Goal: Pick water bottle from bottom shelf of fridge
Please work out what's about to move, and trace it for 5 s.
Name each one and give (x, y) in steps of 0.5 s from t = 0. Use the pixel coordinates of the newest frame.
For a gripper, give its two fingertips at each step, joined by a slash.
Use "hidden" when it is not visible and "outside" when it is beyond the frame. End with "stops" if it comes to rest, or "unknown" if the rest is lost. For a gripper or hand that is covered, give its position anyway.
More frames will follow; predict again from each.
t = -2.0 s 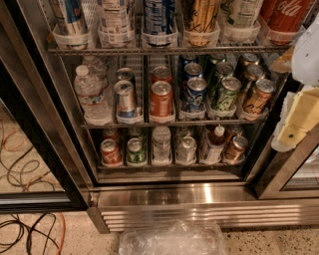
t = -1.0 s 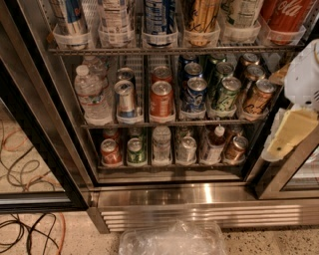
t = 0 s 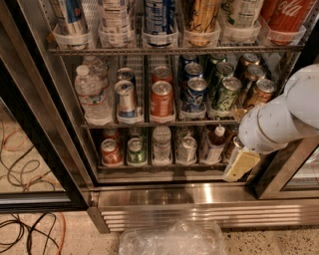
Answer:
robot gripper: (226, 180)/(234, 114) (215, 182)/(227, 117) (187, 189)/(207, 130) (170, 195)/(195, 141) (153, 202)/(183, 152) (153, 198)/(183, 149) (153, 198)/(183, 148) (138, 206)/(172, 160) (123, 215)/(160, 171) (121, 212)/(160, 172) (119, 209)/(160, 173)

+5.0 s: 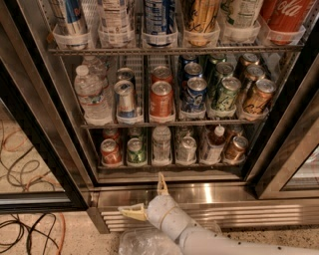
robot gripper: (119, 209)/(160, 173) (115, 207)/(160, 174) (111, 208)/(161, 178) (118, 201)/(171, 181) (118, 198)/(171, 181) (118, 195)/(172, 181) (122, 193)/(175, 182) (123, 191)/(177, 181) (130, 186)/(183, 181) (131, 183)/(185, 178) (132, 181)/(186, 176)

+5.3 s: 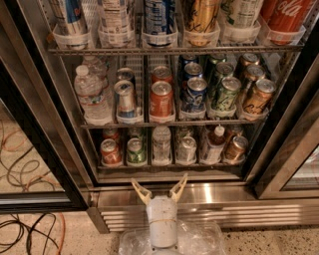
robot gripper: (133, 179)/(186, 174) (133, 176)/(185, 172) (138, 171)/(179, 168) (143, 169)/(174, 167) (144, 164)/(172, 162) (143, 157)/(173, 156) (142, 152)/(172, 151) (144, 150)/(173, 149) (145, 147)/(174, 147) (147, 145)/(175, 146) (148, 142)/(176, 145)

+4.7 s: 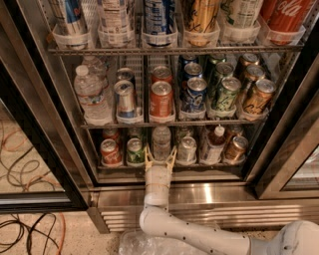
clear water bottle: (161, 144) (162, 144) (162, 142) (162, 142) (162, 142) (162, 142) (163, 142) (163, 142) (163, 142) (162, 149) (161, 155)
robot gripper: (147, 144)/(175, 146) (149, 142)/(175, 144) (152, 141)/(173, 143) (152, 141)/(173, 143) (152, 141)/(173, 143) (152, 141)/(173, 143) (152, 141)/(174, 143) (152, 141)/(174, 143) (152, 141)/(173, 143) (151, 146)/(173, 147) (151, 150)/(172, 151)

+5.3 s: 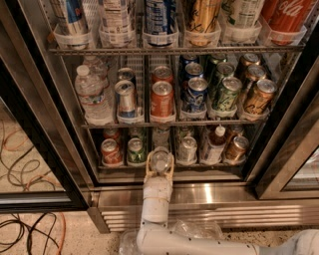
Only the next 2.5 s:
clear water bottle: (161, 160) (161, 162) (161, 164) (160, 167) (160, 168) (161, 172)
robot gripper: (151, 152)/(171, 153) (150, 154)/(172, 155) (150, 155)/(173, 156) (149, 159)/(172, 159) (148, 161)/(171, 161) (148, 165)/(173, 163)

